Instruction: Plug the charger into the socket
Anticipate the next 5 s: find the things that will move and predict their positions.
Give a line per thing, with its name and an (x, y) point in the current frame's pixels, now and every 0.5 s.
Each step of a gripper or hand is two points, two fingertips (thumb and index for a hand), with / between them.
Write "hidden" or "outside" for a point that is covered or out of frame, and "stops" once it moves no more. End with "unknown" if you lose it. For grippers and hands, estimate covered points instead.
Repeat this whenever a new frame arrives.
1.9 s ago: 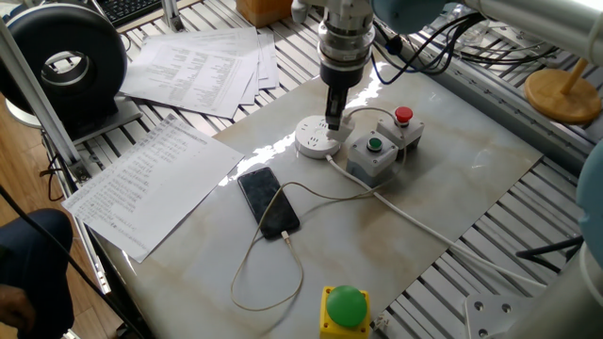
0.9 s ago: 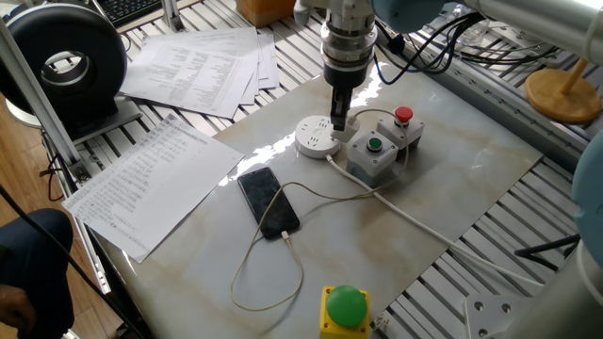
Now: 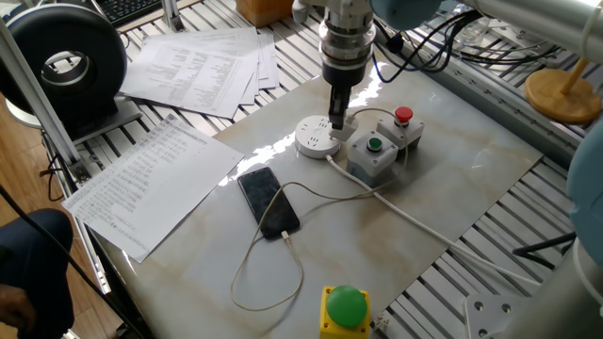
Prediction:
white charger plug: (344, 130) (342, 126) (360, 118) (373, 109) (386, 118) (392, 123) (393, 124) (390, 127) (385, 128) (381, 129) (378, 124)
gripper: (336, 123)/(336, 122) (336, 120)/(336, 119) (353, 112)/(353, 112) (364, 104)/(364, 104) (375, 114)/(375, 114) (381, 121)/(381, 120) (379, 121)/(379, 121) (375, 125)/(375, 125) (371, 127)/(371, 126) (367, 128)/(367, 128) (366, 125)/(366, 125)

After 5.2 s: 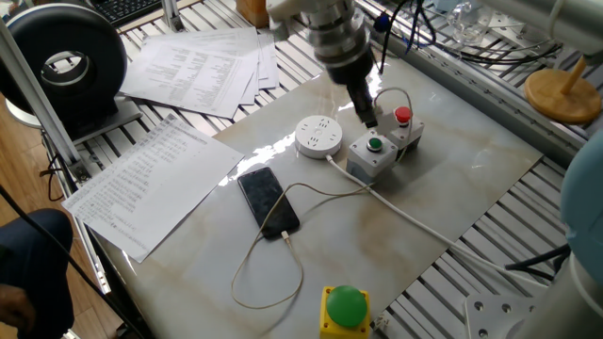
white charger plug: (379, 121) (360, 97) (315, 95) (307, 101) (308, 107) (309, 113) stops
gripper: (369, 120)/(369, 119) (336, 94)/(336, 94) (294, 93)/(294, 93) (295, 99)/(295, 99) (295, 102)/(296, 102) (295, 110)/(295, 109) (297, 110)/(297, 109) (294, 109)/(295, 108) (292, 102)/(292, 102) (293, 103)/(294, 102) (296, 107)/(296, 106)

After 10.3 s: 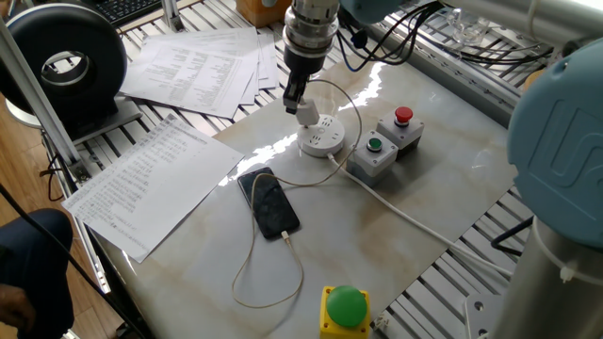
white charger plug: (307, 112) (310, 113) (320, 115) (326, 116) (340, 120) (342, 116) (332, 105) (317, 91) (311, 85) (308, 86) (304, 101)
round white power strip: (320, 136) (324, 137) (336, 140) (342, 142) (352, 146) (352, 146) (352, 146) (352, 146) (344, 143) (331, 139) (320, 135)
grey box with green button: (371, 158) (371, 158) (371, 158) (377, 160) (389, 163) stops
hand on the left: outside outside outside outside outside outside outside (205, 161)/(220, 152) (283, 121)/(289, 109) (304, 104)/(300, 91) (294, 118)/(298, 105)
hand on the right: (34, 312)/(26, 324) (34, 312)/(26, 324) (34, 312)/(26, 324) (34, 312)/(26, 324) (34, 312)/(26, 324) (29, 306)/(24, 320) (132, 251)/(147, 255) (283, 179)/(312, 172) (327, 159)/(353, 150) (319, 158)/(345, 145) (308, 156)/(334, 141)
gripper: (300, 111)/(300, 111) (307, 113)/(307, 113) (313, 115)/(313, 115) (318, 116)/(318, 116) (325, 118)/(325, 118) (328, 116)/(328, 116) (315, 98)/(315, 98) (299, 86)/(299, 85) (295, 82)/(296, 82) (294, 83)/(294, 83) (295, 94)/(301, 76)

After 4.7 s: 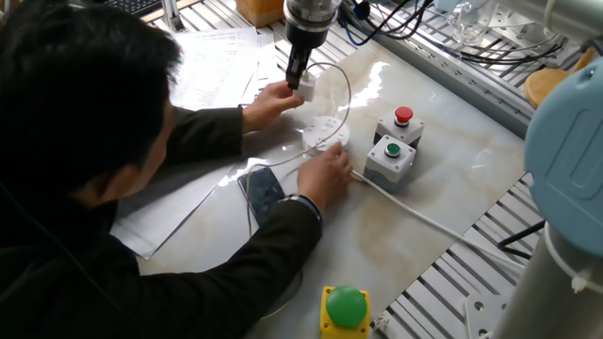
white charger plug: (305, 88) (303, 110) (291, 106) (291, 111) (291, 116) (288, 128) (286, 139) (292, 124) (300, 102) (303, 91) (306, 85)
printed paper sheet: (156, 182) (155, 182) (154, 178) (159, 176) (164, 173) stops
hand on the left: (303, 101)/(298, 89) (288, 129)/(298, 116) (278, 123)/(285, 106) (284, 125)/(293, 109) (289, 127)/(301, 112) (284, 137)/(301, 125) (279, 148)/(301, 137) (288, 132)/(301, 117) (299, 111)/(300, 91) (302, 103)/(299, 84) (302, 101)/(299, 84)
hand on the right: (314, 157)/(339, 143) (304, 154)/(330, 139) (305, 154)/(331, 139) (302, 150)/(328, 137) (300, 146)/(326, 136) (307, 141)/(331, 131) (315, 137)/(337, 126) (343, 146)/(359, 139) (368, 156)/(378, 152) (362, 150)/(372, 147) (357, 147)/(366, 144)
gripper: (294, 83)/(294, 83) (296, 95)/(302, 77) stops

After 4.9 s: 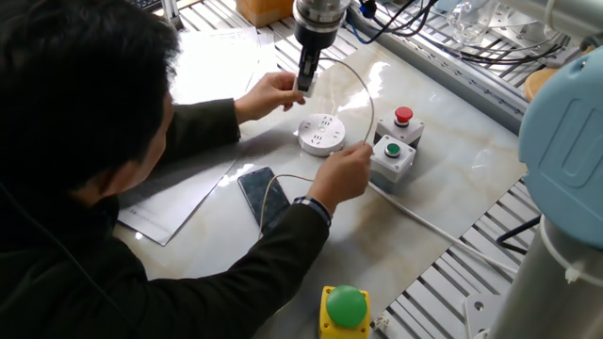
white charger plug: (305, 85) (308, 85) (312, 92) (316, 102) (318, 108) (317, 110) stops
hand on the left: (303, 98)/(299, 80) (296, 112)/(301, 101) (287, 137)/(300, 123) (283, 149)/(298, 133) (283, 150)/(298, 137) (284, 152)/(299, 139) (284, 153)/(300, 139) (284, 153)/(300, 139) (284, 153)/(288, 142) (284, 153)/(279, 144) (284, 153)/(279, 144)
hand on the right: (359, 146)/(367, 144) (349, 149)/(359, 145) (331, 151)/(345, 147) (320, 153)/(337, 146) stops
gripper: (302, 90)/(305, 78) (306, 84)/(307, 84) (309, 93)/(309, 93) (313, 102)/(313, 102) (318, 108)/(318, 108) (315, 112)/(315, 111) stops

